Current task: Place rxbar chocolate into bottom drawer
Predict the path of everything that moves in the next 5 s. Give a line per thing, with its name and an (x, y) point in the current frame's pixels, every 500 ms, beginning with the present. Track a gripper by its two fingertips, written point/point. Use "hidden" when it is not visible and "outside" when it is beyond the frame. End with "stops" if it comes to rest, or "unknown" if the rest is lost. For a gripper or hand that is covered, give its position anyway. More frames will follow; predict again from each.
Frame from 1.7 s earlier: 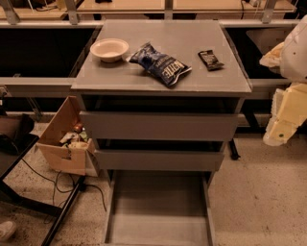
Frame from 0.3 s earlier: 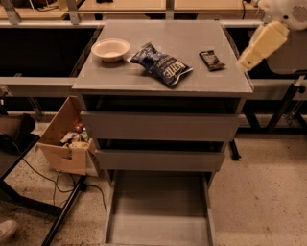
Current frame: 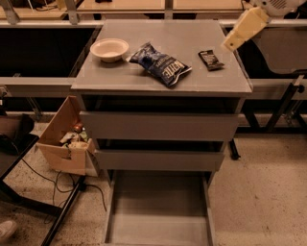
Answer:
robot gripper with yellow fingers: (226, 48)/(245, 0) (218, 41)/(243, 1) (205, 39)/(235, 6) (191, 39)/(225, 12) (187, 43)/(224, 20) (188, 48)/(226, 28) (190, 54)/(229, 37) (194, 59)/(228, 46) (204, 60)/(222, 52) (210, 61)/(218, 56) (212, 55)/(219, 51)

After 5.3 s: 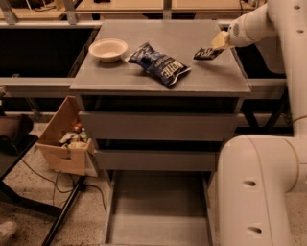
black rxbar chocolate bar: (209, 53) (244, 39) (291, 26) (302, 29) (303, 43) (305, 60) hidden hidden hidden (299, 156) (260, 185)
robot gripper with yellow fingers: (214, 49)/(219, 46) (251, 28)/(255, 25) (297, 11)/(302, 8) outside outside outside outside outside outside outside (258, 175)/(262, 176)

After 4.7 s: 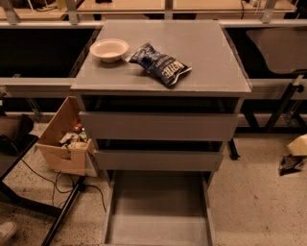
black rxbar chocolate bar: (292, 164) (243, 196) (213, 209) (192, 211) (175, 206) (164, 203) (164, 205) (166, 211) stops
robot gripper with yellow fingers: (291, 153)/(295, 154) (242, 186)/(246, 187) (212, 201)/(216, 200) (192, 204)/(196, 202) (175, 200)/(178, 198) (164, 197)/(167, 195) (165, 198)/(168, 196) (163, 198)/(173, 192) (156, 197)/(178, 188) (153, 198)/(182, 186) (160, 203)/(190, 187)

